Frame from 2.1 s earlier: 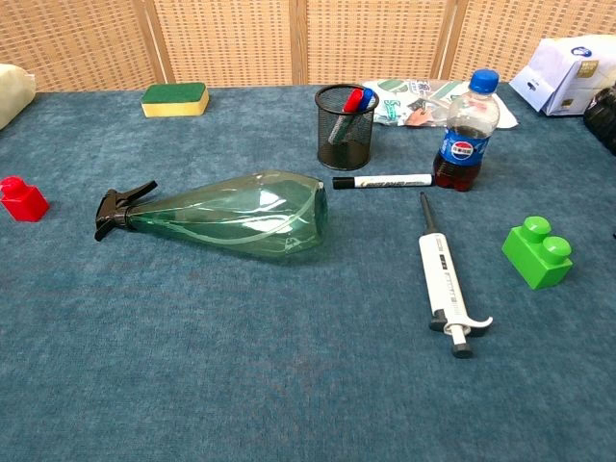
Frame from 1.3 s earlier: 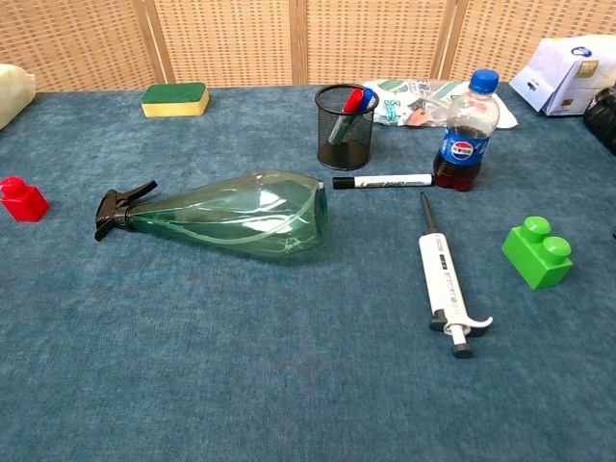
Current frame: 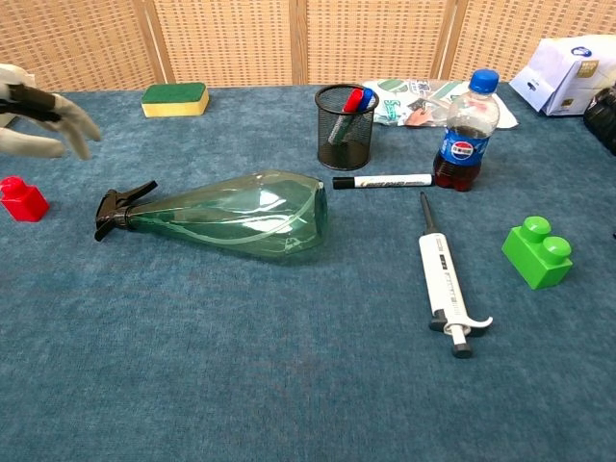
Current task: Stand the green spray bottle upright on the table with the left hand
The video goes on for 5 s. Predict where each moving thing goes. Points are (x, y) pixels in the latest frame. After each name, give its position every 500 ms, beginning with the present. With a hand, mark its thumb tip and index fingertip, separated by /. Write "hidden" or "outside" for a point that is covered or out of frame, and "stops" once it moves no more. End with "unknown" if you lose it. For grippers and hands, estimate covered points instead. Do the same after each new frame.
green spray bottle: (227, 214) (227, 214) (227, 214) (225, 221) (212, 241) (192, 267) (192, 264) (192, 264) (193, 257) (193, 219) (170, 186)
left robot hand: (62, 149)/(88, 157) (136, 168)/(144, 179) (185, 180)/(190, 185) (205, 196)/(210, 199) (187, 190)/(195, 198) (149, 167)/(164, 187) (152, 142)/(213, 192) (193, 270)/(258, 308) (288, 316)/(310, 349) (298, 228)/(308, 266) (235, 145)/(242, 179)

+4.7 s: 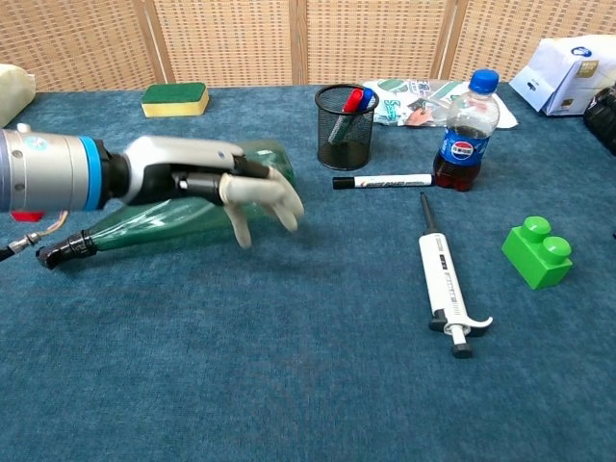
green spray bottle: (185, 199) (160, 178) (156, 173) (159, 175) (159, 175) (159, 174) (159, 174) (159, 174) (163, 175) (181, 172) (191, 168)
left robot hand: (284, 193)/(293, 229) (202, 113)/(209, 145) (155, 46)/(170, 60) (70, 148)/(136, 86) (50, 179)/(135, 119) (61, 189)/(152, 145) (88, 206)/(178, 169) (92, 219)/(184, 192) (101, 224)/(192, 201) (143, 222)/(227, 184) (201, 213)/(281, 152)

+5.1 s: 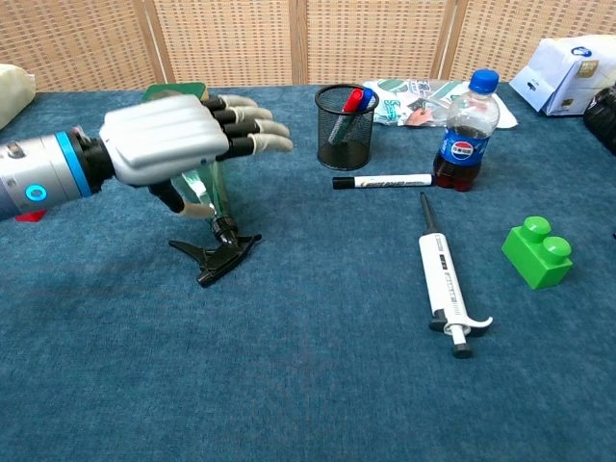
green spray bottle: (192, 167) (192, 167) (192, 167) (191, 164) (187, 162) (185, 162) (163, 166) (149, 156) (172, 98) (166, 89) (166, 104)
left robot hand: (213, 212)/(293, 146) (167, 209)/(247, 155) (180, 220)/(250, 177) (190, 223)/(251, 189) (192, 214)/(253, 185) (177, 219)/(236, 193) (177, 211)/(216, 187) (188, 185)/(208, 161) (197, 73)/(191, 34) (127, 0)/(144, 5) (123, 20)/(134, 13)

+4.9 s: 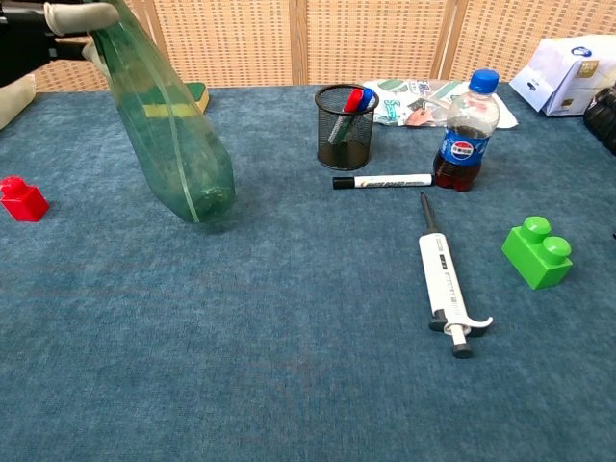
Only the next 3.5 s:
green spray bottle: (162, 101) (181, 116) (191, 123) (201, 126) (211, 128) stops
left robot hand: (117, 14)/(130, 10) (147, 43)/(150, 26) (161, 64)/(169, 35) (149, 72)/(167, 23) (124, 70)/(146, 10) (83, 72)/(110, 12) outside outside

